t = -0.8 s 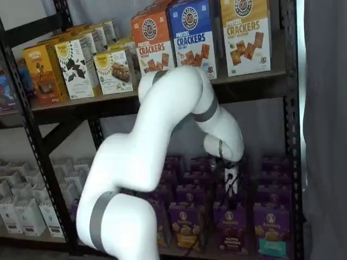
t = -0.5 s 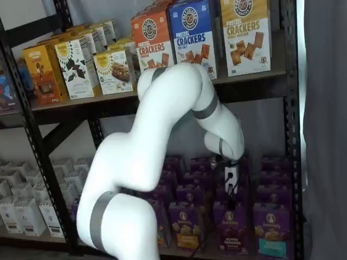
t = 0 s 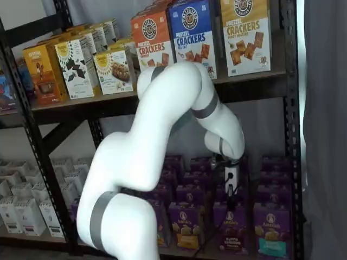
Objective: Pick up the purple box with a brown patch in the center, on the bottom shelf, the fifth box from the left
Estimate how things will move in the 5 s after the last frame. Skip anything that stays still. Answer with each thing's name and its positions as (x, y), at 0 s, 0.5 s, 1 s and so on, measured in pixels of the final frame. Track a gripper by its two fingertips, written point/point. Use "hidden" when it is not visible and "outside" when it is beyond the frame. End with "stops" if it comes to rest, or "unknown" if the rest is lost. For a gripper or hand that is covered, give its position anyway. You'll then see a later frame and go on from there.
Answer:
purple bunny grahams box with brown patch: (230, 227) (230, 227) (230, 227) (230, 227) (230, 227) (230, 227) (230, 227) (231, 227) (231, 228) (228, 229) (224, 230)
gripper: (232, 208)/(233, 191) (232, 212)/(234, 196) (234, 212)/(236, 196) (238, 216)/(239, 201) (239, 220)/(240, 204) (240, 220)/(241, 205) (241, 220)/(241, 208) (240, 218)/(241, 210) (241, 218)/(241, 212) (238, 219)/(239, 213) (234, 221)/(234, 215)

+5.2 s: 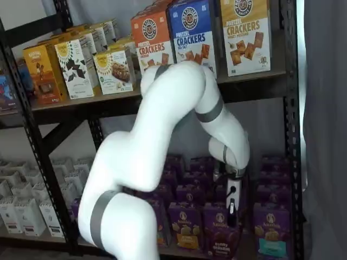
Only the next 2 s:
purple bunny grahams box with brown patch: (222, 231) (209, 238) (190, 229) (171, 219) (160, 214)
gripper: (231, 223)/(232, 217) (220, 229)/(221, 222) (200, 228)/(202, 221) (178, 217)/(180, 210) (169, 199)/(172, 191)

